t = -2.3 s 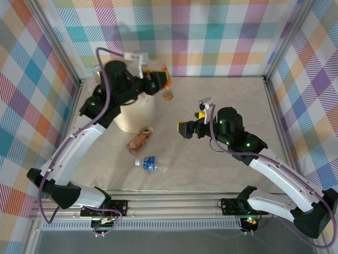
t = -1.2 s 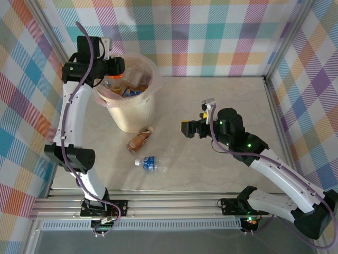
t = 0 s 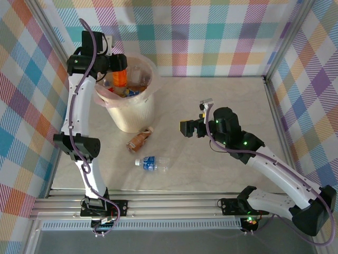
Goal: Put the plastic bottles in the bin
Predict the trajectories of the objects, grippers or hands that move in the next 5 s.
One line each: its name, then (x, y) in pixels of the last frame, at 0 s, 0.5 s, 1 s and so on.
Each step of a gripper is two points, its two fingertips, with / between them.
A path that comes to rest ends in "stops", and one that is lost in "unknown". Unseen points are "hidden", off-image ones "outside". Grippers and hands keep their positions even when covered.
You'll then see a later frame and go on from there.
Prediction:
blue-label clear water bottle: (153, 164) (153, 164) (153, 164) (153, 164) (153, 164) (153, 164) (153, 164) (153, 165) (156, 159) (175, 124) (177, 115)
robot's left gripper: (112, 63)/(123, 62) (110, 64)/(117, 63) (115, 72)/(121, 72) (116, 75)/(122, 74) (113, 68)/(123, 67) (92, 94)/(113, 87) (77, 110)/(97, 99) (79, 109)/(99, 98) (84, 109)/(104, 98) (119, 101)/(135, 96) (167, 106)/(180, 106)
robot's right gripper: (181, 122)/(199, 116) (180, 123)/(197, 117) (181, 124)/(199, 119) (179, 132)/(196, 126) (163, 155)/(177, 142) (157, 169)/(167, 153) (156, 171)/(163, 154) (159, 172)/(164, 159) (162, 167)/(167, 156) (174, 136)/(183, 130) (174, 127)/(183, 122)

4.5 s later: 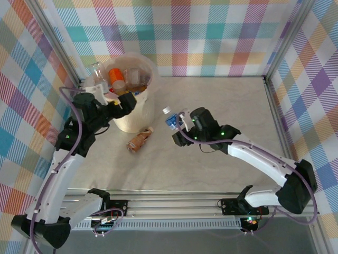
blue-label clear water bottle: (175, 124) (177, 115) (177, 111) (173, 107) (144, 80) (125, 67) (126, 75) (126, 81) (125, 83) stops
robot's left gripper: (118, 101)/(134, 96) (167, 106)/(180, 106) (176, 107)/(185, 108) (174, 106)/(183, 107) (141, 73)/(151, 73) (112, 59)/(121, 55) (120, 74)/(127, 68) (111, 79)/(122, 69) (95, 81)/(109, 73) (109, 70)/(117, 67) (123, 71)/(131, 70)
robot's right gripper: (174, 136)/(183, 130) (174, 127)/(183, 122) (173, 124)/(182, 118) (170, 125)/(185, 117) (174, 126)/(191, 118) (176, 128)/(193, 121) (176, 129)/(193, 122) (175, 129)/(192, 122) stops

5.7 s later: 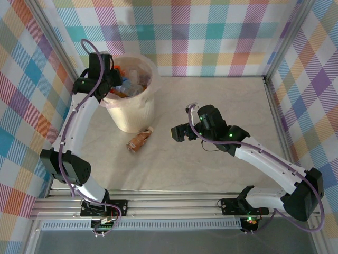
brown-label plastic bottle: (139, 140) (139, 140) (139, 140) (139, 140) (139, 140) (139, 140) (141, 139) (144, 138) hidden hidden (156, 126)
robot's left gripper: (107, 77)/(116, 75) (102, 79)/(113, 77) (112, 99)/(127, 97) (126, 133)/(146, 138) (125, 139)/(144, 143) (125, 140)/(144, 141) (126, 143)/(144, 144) (133, 143)/(151, 144) (139, 139)/(154, 141) (145, 141)/(154, 143) (152, 133)/(161, 136)
robot's right gripper: (173, 130)/(190, 123) (173, 129)/(190, 122) (175, 127)/(192, 122) (193, 122)/(213, 122) (198, 122)/(218, 124) stops

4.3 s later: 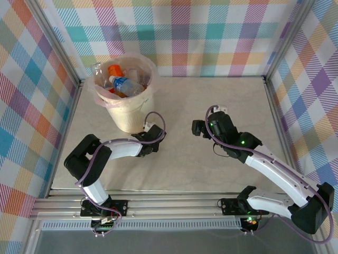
brown-label plastic bottle: hidden (155, 134) (158, 113) (126, 73) (114, 65) (112, 70) stops
robot's left gripper: (142, 141)/(153, 142) (149, 138)/(158, 140) (151, 121)/(161, 123) (117, 77)/(129, 78) (106, 74)/(117, 74) (101, 76)/(115, 76) (102, 74)/(118, 74) (104, 70)/(118, 69) (103, 71)/(120, 70) (87, 73)/(110, 68) (78, 126)/(98, 116)
robot's right gripper: (197, 123)/(217, 124) (197, 123)/(217, 124) (198, 122)/(219, 124) (199, 123)/(219, 124) (199, 123)/(219, 124) (199, 123)/(220, 124) (199, 123)/(219, 124) (198, 123)/(219, 125) (198, 123)/(219, 125) (205, 121)/(226, 123) (219, 127)/(242, 128)

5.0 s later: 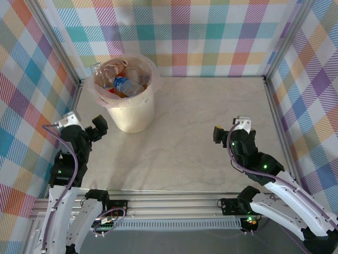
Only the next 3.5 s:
robot's left gripper: (78, 127)/(98, 117) (86, 143)/(105, 134) (90, 140)/(109, 132) (95, 132)/(114, 127) (99, 131)/(117, 127) (105, 128)/(123, 126) stops
robot's right gripper: (220, 127)/(242, 128) (226, 128)/(249, 132) (227, 129)/(248, 132) (232, 129)/(253, 134) (233, 130)/(254, 135) (234, 127)/(254, 130) (230, 128)/(249, 130) (222, 125)/(239, 125)

